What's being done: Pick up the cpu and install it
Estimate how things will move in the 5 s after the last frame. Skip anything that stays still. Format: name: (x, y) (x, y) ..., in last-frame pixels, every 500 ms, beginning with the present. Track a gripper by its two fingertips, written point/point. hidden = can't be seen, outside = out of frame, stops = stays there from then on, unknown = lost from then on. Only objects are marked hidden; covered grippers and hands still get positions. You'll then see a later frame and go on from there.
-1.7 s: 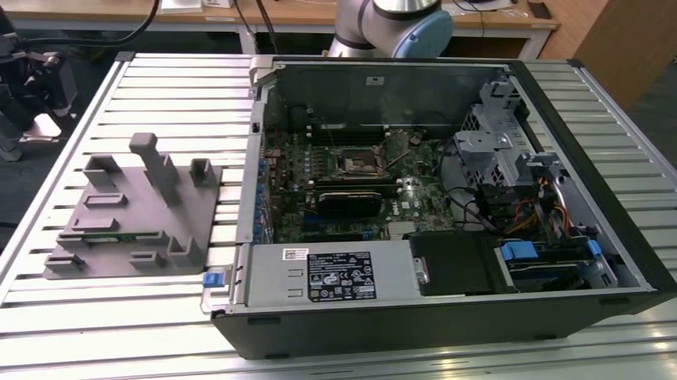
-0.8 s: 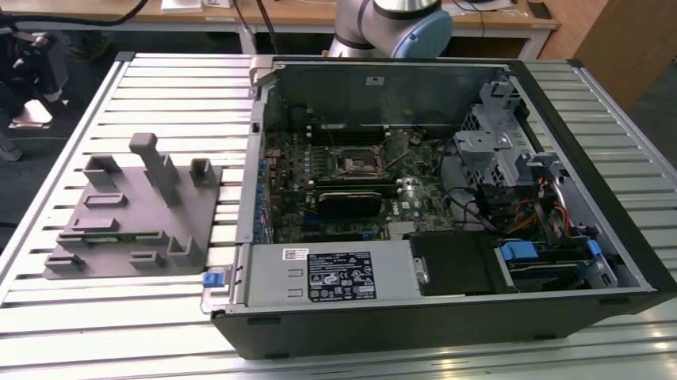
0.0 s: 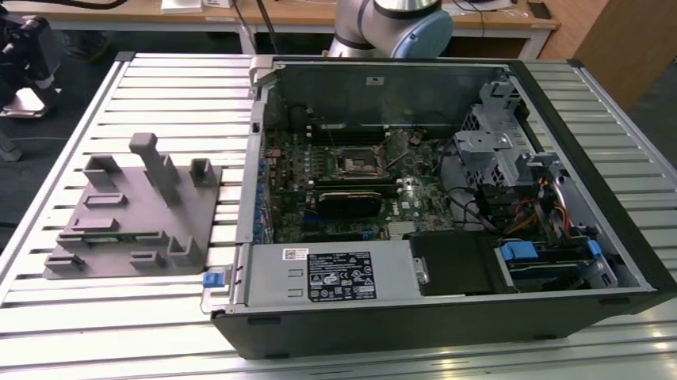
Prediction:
silver CPU chip: (23, 102) (20, 98) (23, 96) (31, 96) (38, 96) (45, 96) (51, 96) (55, 96) (59, 96) (65, 96) (73, 96)
gripper: (60, 114)/(23, 113) (56, 108)/(19, 107) (58, 107)/(21, 106) (66, 107)/(29, 106) (74, 107)/(37, 106) (80, 107)/(43, 106) (85, 107)/(48, 106) (89, 107)/(52, 106) (93, 107)/(56, 106) (98, 107)/(61, 106) (105, 107)/(69, 106)

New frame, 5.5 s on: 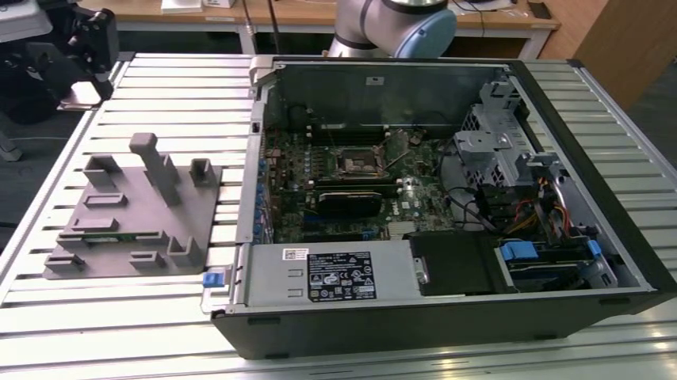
silver CPU chip: (81, 96) (89, 96) (94, 96) (95, 93) (92, 87) (99, 87) (106, 87) (113, 87) (120, 87) (124, 87) (129, 87)
gripper: (113, 107)/(76, 106) (120, 107)/(83, 106) (126, 107)/(89, 106) (125, 104)/(89, 103) (123, 98)/(86, 97) (132, 98)/(95, 97) (139, 98)/(103, 97) (144, 98)/(108, 97) (148, 98)/(112, 97) (153, 98)/(116, 97) (157, 98)/(121, 97)

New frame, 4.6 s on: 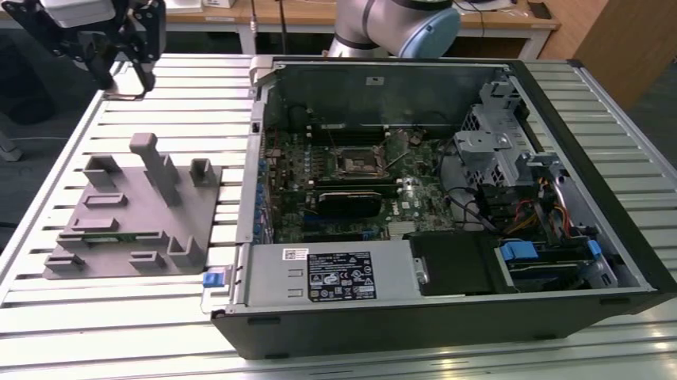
silver CPU chip: (125, 87) (130, 87) (135, 87) (140, 87) (143, 87) (149, 87) (155, 87) (162, 87) (168, 87) (174, 87) (180, 87)
gripper: (153, 98)/(117, 97) (159, 98)/(122, 97) (164, 98)/(127, 97) (167, 98)/(131, 97) (171, 98)/(135, 97) (176, 98)/(140, 96) (183, 98)/(147, 96) (189, 97)/(153, 96) (195, 97)/(159, 96) (200, 97)/(164, 96) (206, 97)/(170, 96)

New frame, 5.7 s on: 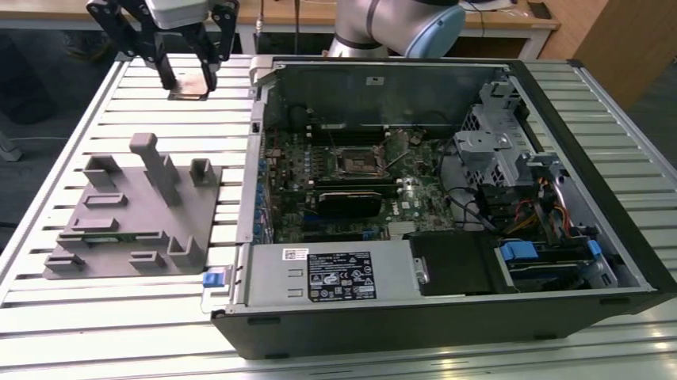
silver CPU chip: (188, 87) (194, 87) (201, 87) (207, 87) (215, 87) (222, 87) (225, 87) (229, 87) (234, 87) (241, 87) (248, 87)
gripper: (214, 97)/(178, 96) (220, 97)/(184, 96) (225, 97)/(190, 96) (232, 97)/(196, 96) (240, 97)/(205, 96) (245, 97)/(210, 96) (248, 97)/(213, 95) (252, 97)/(217, 95) (256, 97)/(221, 95) (261, 97)/(226, 95) (268, 97)/(233, 95)

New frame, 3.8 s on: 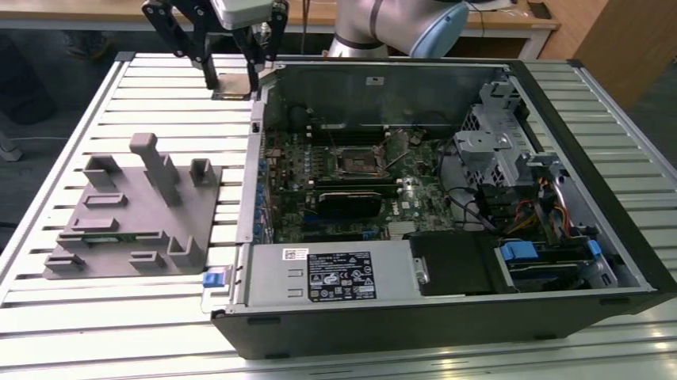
silver CPU chip: (232, 87) (239, 87) (245, 87) (252, 87) (266, 87) (284, 87) (303, 87) (320, 86) (333, 83) (345, 81) (358, 78)
gripper: (255, 97)/(220, 95) (259, 97)/(224, 95) (264, 97)/(229, 95) (273, 97)/(238, 95) (288, 96)/(253, 95) (305, 97)/(270, 95) (322, 96)/(289, 95) (339, 95)/(306, 93) (350, 91)/(318, 90) (360, 89)/(328, 87) (373, 87)/(341, 86)

